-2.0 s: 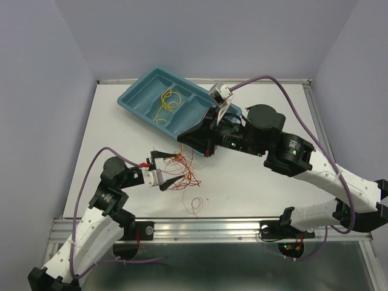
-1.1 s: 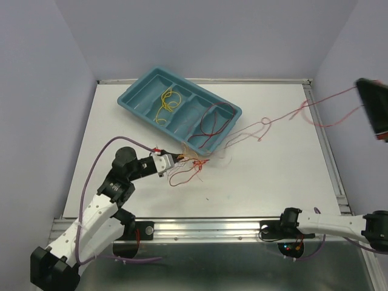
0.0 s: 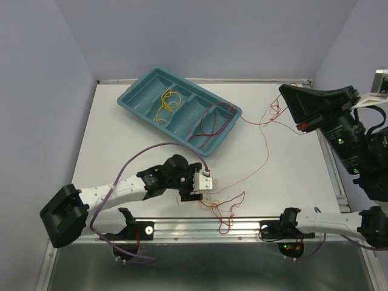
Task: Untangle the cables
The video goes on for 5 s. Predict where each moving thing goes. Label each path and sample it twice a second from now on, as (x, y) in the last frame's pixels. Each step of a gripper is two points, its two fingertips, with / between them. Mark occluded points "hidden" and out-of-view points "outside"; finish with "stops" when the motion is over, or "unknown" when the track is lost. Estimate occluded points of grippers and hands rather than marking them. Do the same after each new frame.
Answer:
thin red cable: (267, 126) (238, 128) (217, 127) (251, 127) (308, 123) (274, 123) (211, 112) (205, 104) (201, 122) (202, 127) (206, 127)
thick red cable: (223, 210) (219, 205) (217, 202) stops
thin orange-yellow cable: (209, 202) (208, 195) stops
thin pink cable: (205, 193) (206, 190) (207, 189) (207, 189) (211, 182) stops
robot's left gripper: (199, 175)/(199, 195) (190, 140)/(201, 163) (211, 130)/(221, 151) (219, 143)/(219, 143) (217, 188)/(217, 188) (216, 162)/(218, 179) (191, 144)/(200, 163) (148, 129)/(169, 139) (147, 127)/(169, 136) (152, 127)/(173, 136) (168, 115)/(183, 124)
robot's right gripper: (278, 83)/(278, 83) (251, 91)/(251, 91) (227, 92)/(227, 92) (267, 89)/(267, 89) (355, 93)/(355, 93) (294, 84)/(294, 84) (208, 87)/(208, 87) (208, 83)/(208, 83) (201, 108)/(201, 108) (217, 116)/(217, 116) (227, 117)/(227, 117)

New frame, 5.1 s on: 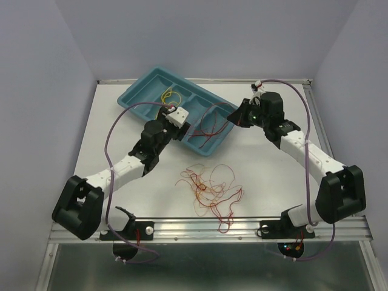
thick red cable: (217, 202) (217, 202) (217, 202) (217, 202) (217, 202) (217, 202) (218, 203) (219, 203) (214, 179) (209, 177) (200, 167)
thin orange-yellow cable: (207, 193) (207, 193) (207, 193) (207, 193) (207, 193) (207, 193) (207, 193) (208, 193) (215, 168) (211, 165) (201, 152)
thin pink cable: (213, 181) (213, 181) (213, 181) (213, 181) (213, 181) (213, 181) (213, 182) (215, 182) (217, 173) (212, 175) (202, 167)
thin pink coiled cable: (218, 194) (218, 194) (218, 194) (218, 194) (218, 194) (218, 194) (219, 194) (219, 194) (236, 183) stops
robot's left gripper: (172, 113)/(186, 122) (185, 122)/(192, 129) (193, 135)/(196, 139) (199, 138)/(202, 142) (196, 134)/(200, 139) (193, 132)/(199, 148) (197, 166)/(197, 181) (197, 178)/(197, 178) (206, 155)/(206, 155) (197, 152)/(197, 152) (184, 141)/(184, 141)
robot's right gripper: (227, 118)/(227, 118) (229, 116)/(229, 116) (224, 109)/(224, 109) (216, 116)/(216, 116) (217, 99)/(232, 100) (217, 132)/(231, 130) (219, 137)/(234, 135) (222, 134)/(237, 133) (208, 147)/(220, 141) (209, 157)/(215, 144) (207, 160)/(209, 153)

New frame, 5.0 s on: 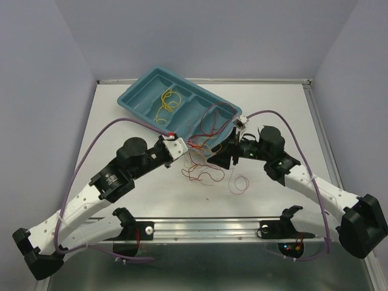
thick red cable: (199, 167) (201, 164) (185, 156) (188, 160) (192, 165) (189, 169) (184, 163) (192, 176) (191, 186) stops
thin orange-yellow cable: (201, 152) (198, 144) (191, 140) (192, 145) (194, 151) (191, 150) (183, 145) (185, 162) (187, 185) (183, 186) (184, 186)
thin pink cable: (202, 167) (202, 164) (187, 155) (190, 159) (194, 164) (192, 167) (185, 158) (198, 171) (202, 177) (200, 177) (207, 170)
thin pink coiled cable: (238, 182) (236, 181) (230, 177) (227, 176) (224, 175) (222, 176) (221, 177) (219, 176) (222, 175) (223, 174) (225, 173)
robot's left gripper: (186, 142)/(186, 142) (184, 140)/(184, 140) (174, 133)/(174, 133) (179, 139)/(179, 139) (180, 141)/(180, 141) (175, 136)/(175, 136) (165, 127)/(165, 127) (171, 131)/(182, 148) (193, 148)/(194, 172) (209, 173)/(203, 193) (212, 177)/(210, 185)
robot's right gripper: (207, 161)/(210, 151) (211, 153)/(211, 153) (209, 157)/(212, 148) (210, 153)/(215, 142) (204, 160)/(209, 149) (202, 169)/(202, 164) (202, 169)/(202, 169) (218, 168)/(218, 168) (220, 165)/(220, 165) (220, 158)/(220, 158) (230, 156)/(230, 156)

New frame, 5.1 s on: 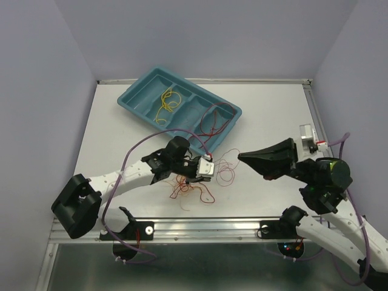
thin orange-yellow cable: (184, 186) (185, 181) (195, 184) (198, 188) stops
thin pink cable: (210, 168) (222, 133) (192, 125) (177, 109) (169, 97) (162, 88) (151, 104) (164, 94) (188, 93) (190, 104) (183, 103)
robot's left gripper: (211, 179)/(211, 181) (206, 156)/(206, 156) (184, 95)/(184, 95) (170, 59)/(170, 59) (162, 33)/(162, 33) (159, 17)/(159, 17) (145, 37)/(145, 37) (162, 9)/(162, 9) (180, 45)/(180, 45) (174, 72)/(174, 72) (173, 61)/(173, 61)
robot's right gripper: (238, 153)/(238, 153) (248, 137)/(249, 136) (217, 135)/(224, 123) (204, 141)/(213, 128) (207, 142)/(217, 128) (210, 141)/(220, 127) (212, 142)/(222, 128) stops

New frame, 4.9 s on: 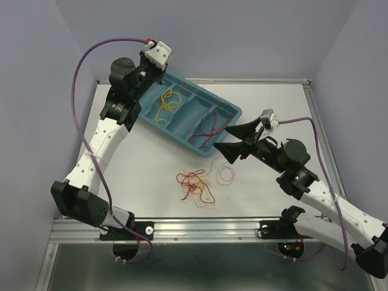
thin pink cable: (179, 100) (190, 109) (188, 118) (188, 123) (189, 123) (190, 120) (190, 118) (191, 117) (192, 115) (189, 119) (187, 123)
robot's left gripper: (168, 56)/(168, 56) (186, 88)/(186, 88) (191, 103)/(191, 103) (198, 117)/(199, 117) (190, 112)/(197, 118) (182, 101)/(190, 110) (195, 88)/(204, 96) (200, 97)/(205, 102) (201, 100)/(201, 100) (185, 96)/(185, 96) (184, 119)/(184, 120)
robot's right gripper: (214, 142)/(224, 127) (214, 142)/(224, 127) (213, 138)/(225, 126) (214, 136)/(226, 125) (215, 136)/(227, 125) stops

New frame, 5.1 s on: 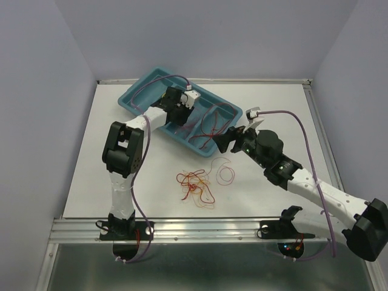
thin pink coiled cable: (224, 172) (224, 172) (223, 172) (218, 176) (226, 176) (222, 151) (210, 130) (195, 110) (179, 91) (182, 103) (184, 113)
robot's left gripper: (183, 119)/(186, 122) (171, 104)/(186, 117) (166, 113)/(182, 127) (167, 115)/(183, 129) (168, 118)/(183, 132) (173, 120)/(186, 136) (185, 125)/(193, 145) (177, 115)/(190, 131) (143, 107)/(160, 116) (139, 106)/(157, 115) (139, 107)/(157, 115)
robot's right gripper: (213, 135)/(228, 130) (213, 146)/(232, 145) (217, 158)/(236, 162) (212, 165)/(230, 172) (228, 169)/(228, 169) (222, 131)/(222, 131) (204, 81)/(204, 81) (191, 65)/(191, 65) (175, 65)/(175, 65) (181, 70)/(181, 70) (182, 107)/(182, 107)

